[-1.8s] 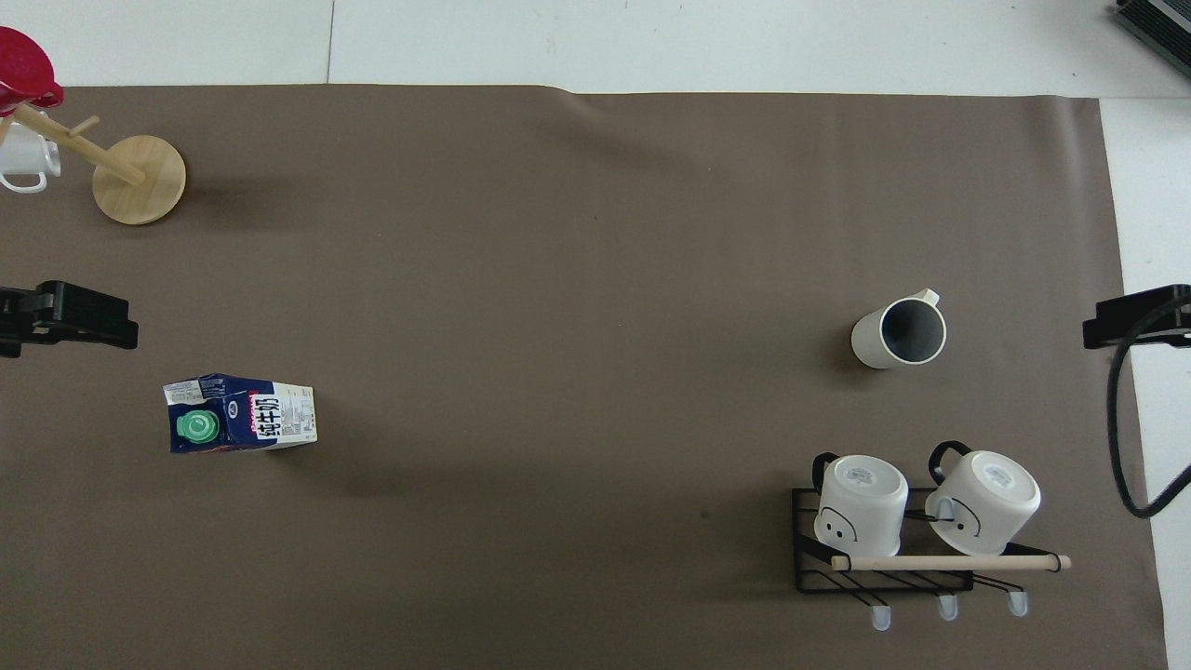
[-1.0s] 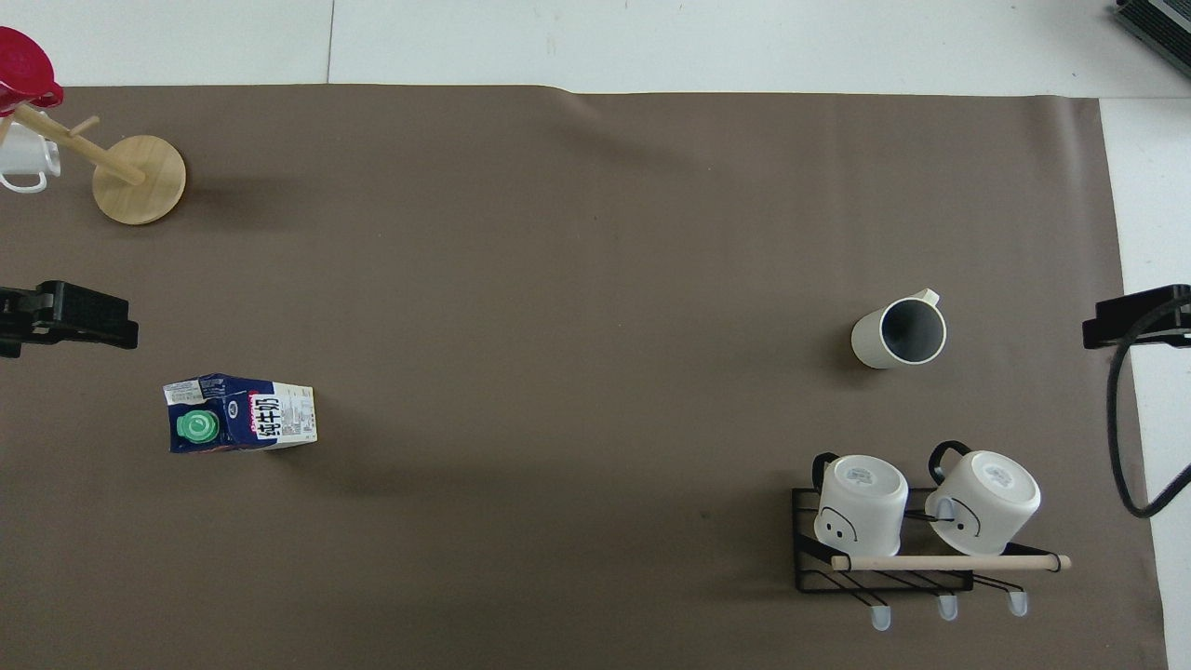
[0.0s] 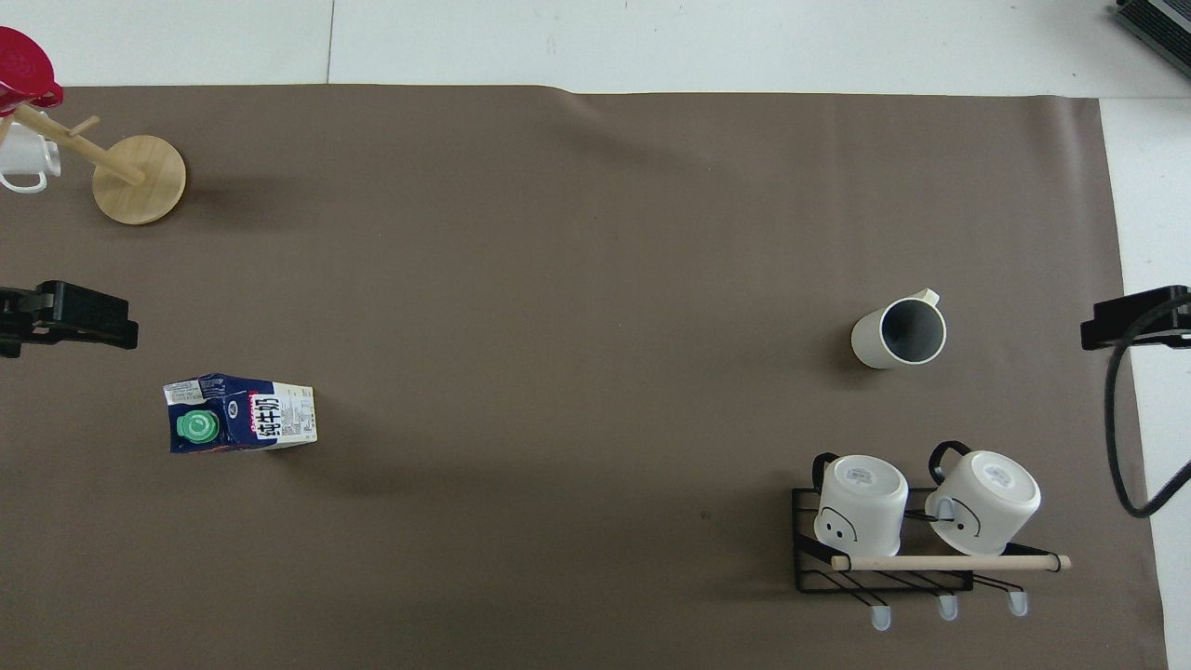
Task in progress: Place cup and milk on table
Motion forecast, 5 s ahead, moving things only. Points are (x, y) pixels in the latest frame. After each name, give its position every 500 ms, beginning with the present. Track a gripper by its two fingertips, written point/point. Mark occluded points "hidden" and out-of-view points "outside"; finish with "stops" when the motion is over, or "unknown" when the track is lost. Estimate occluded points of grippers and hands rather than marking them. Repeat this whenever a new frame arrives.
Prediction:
robot's right gripper: outside/(1092, 337) outside/(1087, 338) (1174, 330)/(1063, 327) (1053, 295)/(957, 299) (966, 294)/(886, 293) (928, 305)/(855, 303) (916, 320)/(847, 319) (911, 325)/(844, 323) (910, 328)/(845, 325) (879, 328)/(866, 328) (875, 327)/(872, 327)

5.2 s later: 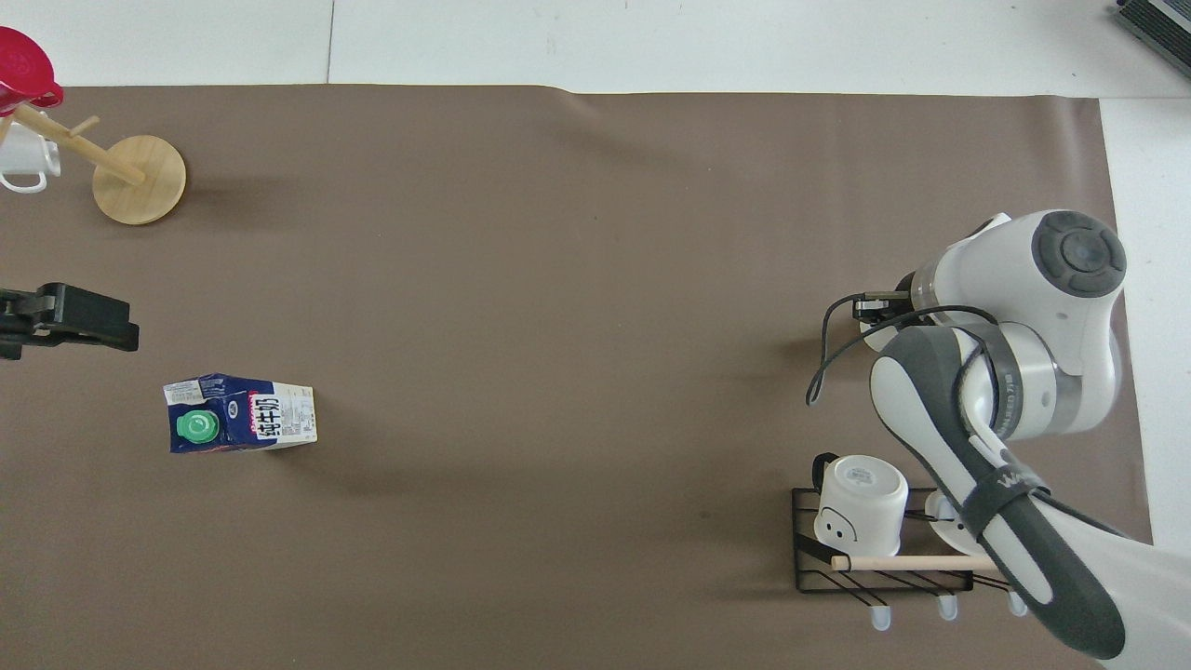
white mug with dark interior: (906, 322) (911, 309) (786, 338) (722, 359) hidden hidden hidden hidden hidden (629, 376) (629, 376)
robot's left gripper: (124, 337)/(13, 346) (123, 337)/(12, 346) (123, 337)/(12, 346) (123, 337)/(12, 346) (122, 337)/(11, 346) (134, 344)/(23, 352) (159, 396)/(55, 403) (190, 404)/(93, 410) (215, 396)/(123, 400) (229, 412)/(141, 416) (236, 417)/(150, 421)
robot's right gripper: (878, 315)/(875, 315) (844, 297)/(840, 296) (748, 323)/(745, 322) (664, 361)/(661, 360) (600, 375)/(597, 374) (591, 378)/(588, 377) (598, 377)/(595, 376) (602, 374)/(599, 373) (630, 372)/(576, 359) (683, 347)/(607, 332) (804, 312)/(721, 302)

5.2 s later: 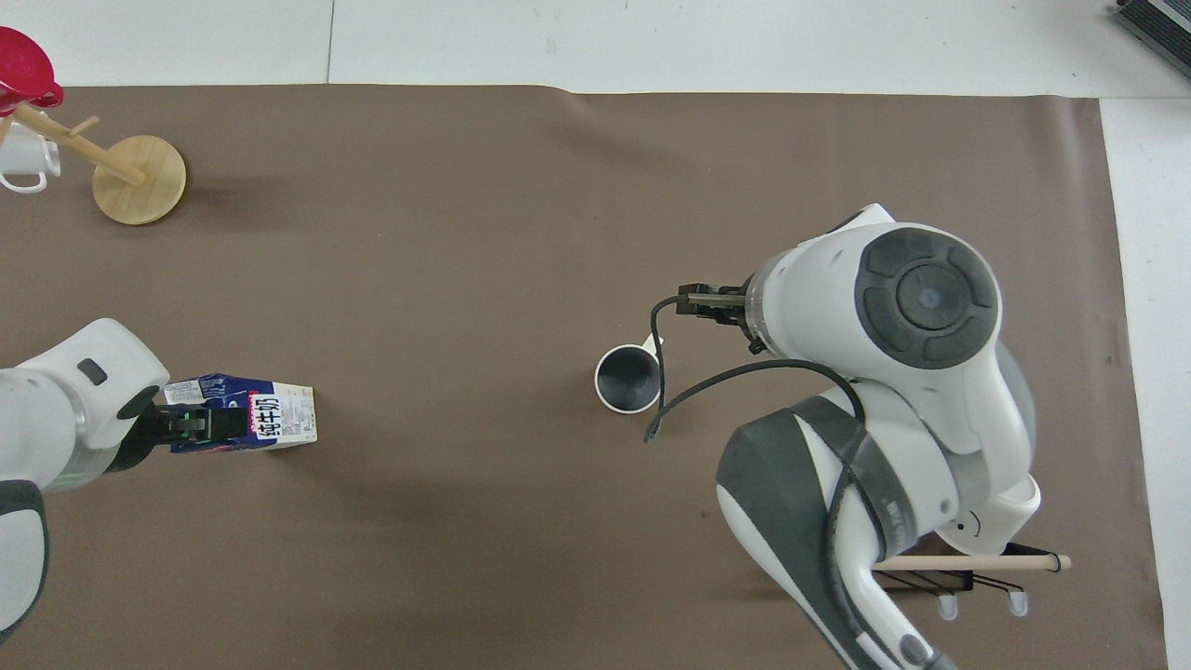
blue milk carton: (240, 413) (240, 413) (240, 413) (240, 413) (240, 413) (238, 409) (249, 401) (348, 385) (454, 366) (497, 363) (512, 361)
robot's left gripper: (242, 417)/(157, 420) (249, 414)/(167, 417) (252, 412)/(170, 415) (247, 412)/(179, 414) (244, 412)/(184, 414) (235, 409)/(189, 410) (241, 399)/(195, 404) (336, 363)/(289, 368) (469, 353)/(426, 358) (514, 353)/(472, 360) (524, 353)/(483, 360)
robot's right gripper: (860, 303)/(774, 295) (1045, 307)/(950, 301) (1153, 328)/(1049, 312) outside/(1121, 327) outside/(1112, 340) outside/(1103, 343) stops

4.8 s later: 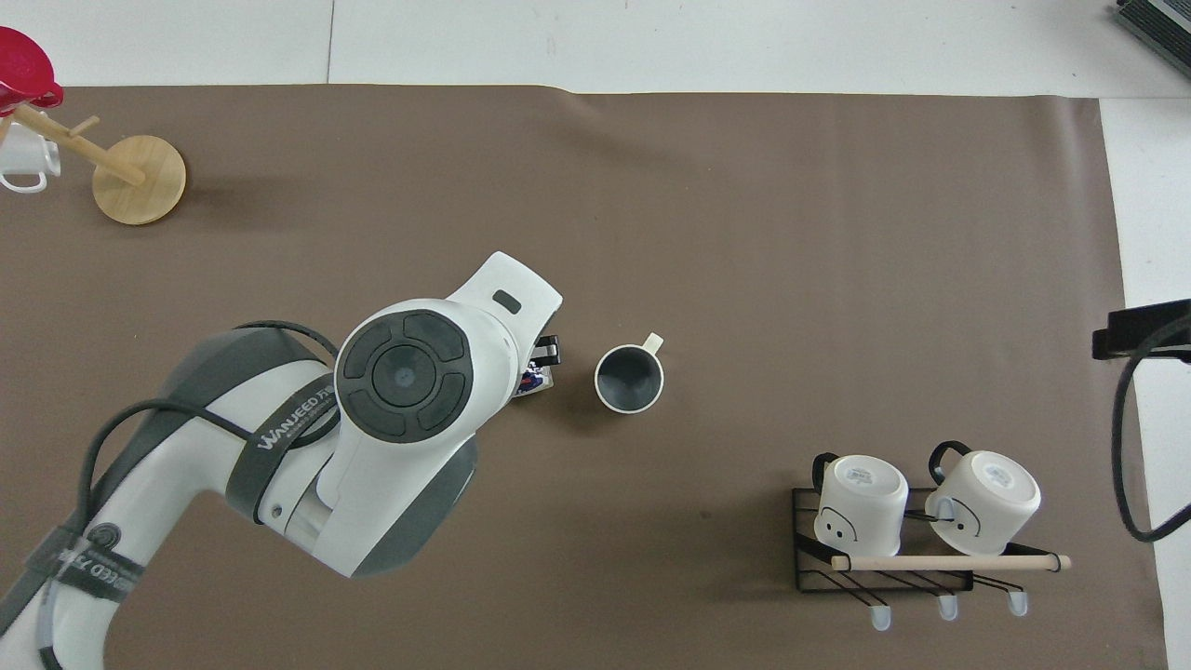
robot's left gripper: (518, 351)/(476, 357) (533, 357)/(492, 363) (537, 358)/(491, 364) (557, 361)/(481, 370) (548, 354)/(465, 365) (447, 314)/(350, 326) (334, 303)/(228, 311) (204, 323)/(87, 325) (173, 327)/(56, 329) stops

